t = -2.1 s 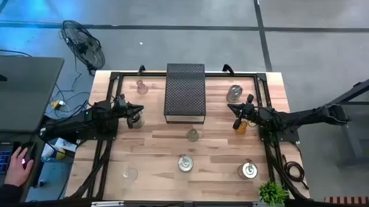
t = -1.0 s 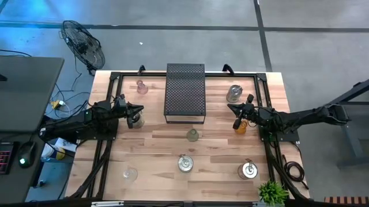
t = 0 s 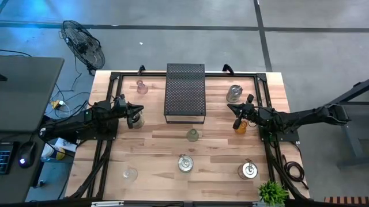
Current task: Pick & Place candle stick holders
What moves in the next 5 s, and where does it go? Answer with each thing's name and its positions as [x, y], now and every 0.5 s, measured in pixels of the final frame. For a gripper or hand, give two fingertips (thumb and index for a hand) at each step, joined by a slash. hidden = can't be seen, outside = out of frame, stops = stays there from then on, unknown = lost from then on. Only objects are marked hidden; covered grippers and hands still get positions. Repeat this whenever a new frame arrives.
silver metal candle holder: [234, 94] [234, 94] [234, 94] [234, 94] [233, 93] [228, 91] [218, 85] [197, 68] stops
hand on the right: outside outside outside outside outside outside outside [225, 206]/[224, 201] [226, 204]/[222, 193] [224, 204]/[221, 194] [227, 201]/[226, 192]
robot's right gripper: [227, 105]/[227, 105] [229, 96]/[229, 96] [234, 91]/[234, 91] [231, 95]/[233, 92] [232, 93]/[232, 93] [226, 90]/[226, 90] [217, 82]/[217, 82] [198, 65]/[198, 65] [199, 65]/[199, 65] [197, 66]/[197, 66] [195, 65]/[196, 61]

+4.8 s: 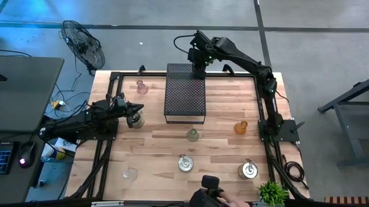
pink glass candle holder: [142, 87] [142, 87] [142, 87] [142, 87] [142, 87] [142, 87] [142, 87] [142, 87] [142, 87] [141, 87] [159, 72]
hand on the right: [220, 200]/[220, 193] [237, 201]/[234, 189] outside outside outside outside outside outside outside outside outside
robot's left gripper: [144, 106]/[144, 106] [144, 106]/[144, 106] [144, 106]/[144, 106] [144, 106]/[144, 106] [143, 105]/[143, 105] [141, 98]/[141, 98] [140, 87]/[140, 87] [139, 80]/[143, 84] [141, 84]/[143, 86] [139, 82]/[140, 83] [150, 59]/[150, 60]
robot's right gripper: [195, 67]/[196, 63] [206, 55]/[206, 54] [208, 56]/[208, 56] [205, 59]/[205, 59] [207, 58]/[207, 58] [206, 71]/[206, 71] [208, 81]/[208, 81] stops

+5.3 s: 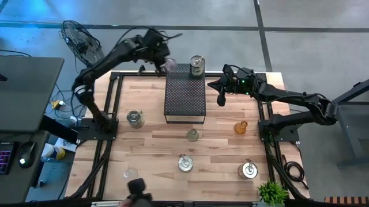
pink glass candle holder: [169, 63] [173, 68] stops
hand on the left: [128, 206]/[130, 200] [139, 204]/[141, 197] [140, 205]/[142, 197] [142, 203]/[143, 196] [143, 202]/[145, 195] outside outside outside outside outside outside
robot's left gripper: [165, 60]/[165, 61] [169, 64]/[169, 65] [170, 66]/[170, 67] [171, 65]/[171, 67] [172, 65]/[172, 67] [177, 62]/[178, 65] [175, 73]/[175, 74] [162, 87]/[162, 87] [158, 91]/[158, 91] stops
robot's right gripper: [207, 84]/[207, 84] [207, 84]/[207, 84] [207, 84]/[207, 84] [207, 84]/[207, 84] [207, 84]/[207, 84] [207, 84]/[207, 84] [209, 86]/[209, 86] [203, 110]/[203, 110] [200, 140]/[200, 139] [193, 171]/[191, 166] [191, 170]/[190, 169]

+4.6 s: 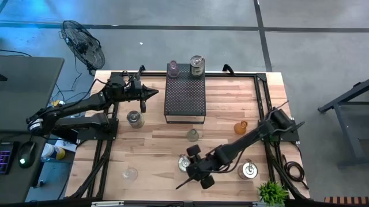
silver metal candle holder: [185, 164] [189, 160] [192, 154] [193, 131] [196, 90] [197, 83] [197, 80] [197, 78] stops
robot's left gripper: [158, 91]/[158, 91] [158, 91]/[158, 91] [158, 92]/[158, 92] [158, 92]/[158, 92] [158, 92]/[158, 92] [158, 91]/[158, 91] [158, 92]/[158, 92] [158, 92]/[158, 92] [158, 92]/[158, 92] [158, 93]/[158, 93] [159, 100]/[159, 100]
robot's right gripper: [192, 173]/[190, 168] [191, 168]/[191, 168] [194, 161]/[194, 161] [195, 135]/[195, 135] [197, 94]/[197, 94] [198, 85]/[198, 85] [198, 81]/[197, 81] [198, 80]/[198, 80] [198, 78]/[198, 77] [197, 78]/[197, 73] [208, 101]/[208, 101]

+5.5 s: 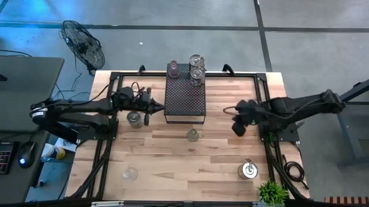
green glass candle holder: [193, 135] [193, 135] [193, 135] [192, 135] [192, 135] [191, 135] [186, 122] [179, 100] [174, 85] [174, 82] [174, 80]
robot's left gripper: [166, 107]/[166, 107] [174, 116]/[174, 116] [186, 130]/[186, 131] [195, 132]/[195, 137] [194, 133]/[194, 137] [193, 135]/[193, 136] [188, 132]/[188, 133] [176, 95]/[176, 96] [172, 79]/[172, 80] [173, 74]/[173, 75] [172, 74]/[173, 75]
robot's right gripper: [232, 120]/[232, 120] [227, 125]/[229, 122] [210, 118]/[210, 118] [208, 112]/[208, 112] stops

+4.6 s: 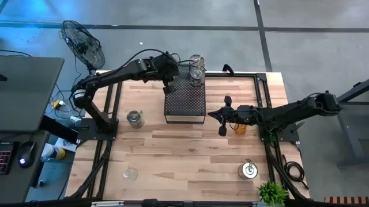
silver metal candle holder: [135, 119] [135, 119] [135, 119] [135, 119] [135, 119] [135, 119] [135, 119] [135, 119] [135, 119] [149, 125] [166, 133]
robot's left gripper: [172, 74]/[172, 75] [173, 74]/[173, 75] [174, 73]/[175, 75] [174, 74]/[175, 77] [175, 73]/[176, 77] [177, 68]/[179, 74] [163, 89]/[163, 90] [139, 111]/[142, 115] [137, 115]/[141, 119] [141, 123]/[141, 124] [155, 142]/[155, 142]

